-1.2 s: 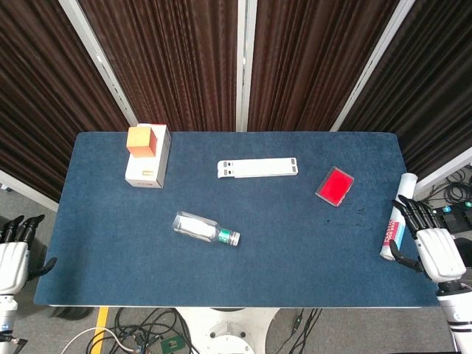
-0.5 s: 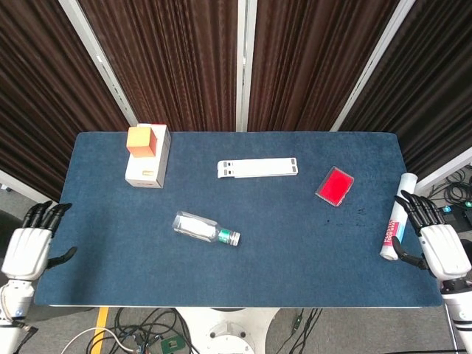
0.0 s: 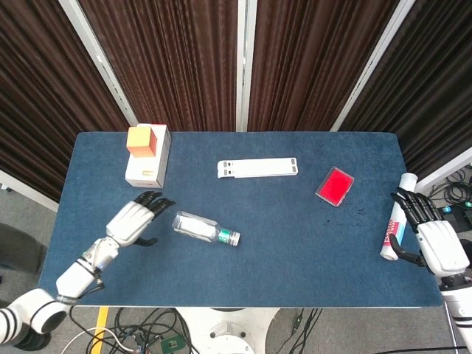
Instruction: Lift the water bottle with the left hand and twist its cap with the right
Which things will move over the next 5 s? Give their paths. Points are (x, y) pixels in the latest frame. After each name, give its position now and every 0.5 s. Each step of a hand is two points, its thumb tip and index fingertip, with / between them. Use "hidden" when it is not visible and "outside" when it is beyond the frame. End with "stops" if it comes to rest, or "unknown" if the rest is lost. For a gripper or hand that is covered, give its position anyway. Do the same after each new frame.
clear plastic water bottle: (204, 229) (204, 229) (205, 229) (212, 229) (219, 231) (224, 231) stops
white bottle cap: (235, 239) (235, 239) (237, 236) (246, 225) (252, 225) (258, 226) stops
left robot hand: (158, 240)/(176, 203) (179, 237)/(201, 204) (191, 240)/(205, 214) (203, 240)/(209, 216) (213, 242)/(217, 218) (218, 242)/(222, 218) stops
right robot hand: (390, 235)/(390, 194) (393, 235)/(393, 194) (390, 236)/(389, 195) (359, 238)/(349, 201) (310, 239)/(292, 209) (290, 245)/(271, 214) (282, 247)/(262, 217) (279, 249)/(258, 218) stops

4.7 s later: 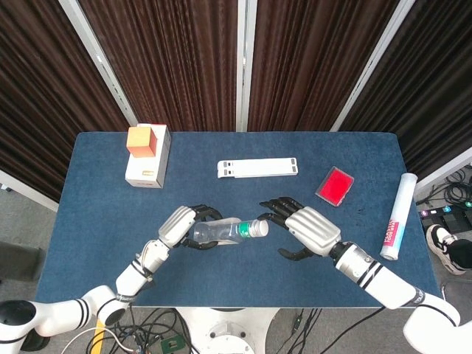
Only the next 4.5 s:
clear plastic water bottle: (224, 232) (225, 232) (226, 230) (227, 229) (227, 227) (223, 225) (205, 224) (193, 222) stops
white bottle cap: (260, 228) (260, 228) (261, 226) (263, 223) (262, 220) (268, 217) (285, 219) (292, 224) (284, 227) (277, 226)
left robot hand: (218, 243)/(223, 219) (218, 243)/(223, 219) (219, 241)/(223, 218) (220, 240)/(225, 216) (220, 239)/(224, 215) (215, 238)/(220, 213) (193, 236)/(201, 211) (172, 231)/(181, 199) (143, 226)/(147, 183) (117, 227)/(117, 179)
right robot hand: (279, 249)/(257, 218) (278, 246)/(257, 216) (273, 240)/(254, 212) (270, 232)/(254, 211) (269, 228)/(256, 210) (272, 226)/(261, 208) (289, 228)/(279, 211) (295, 232)/(287, 216) (294, 233)/(284, 213) (297, 231)/(283, 202)

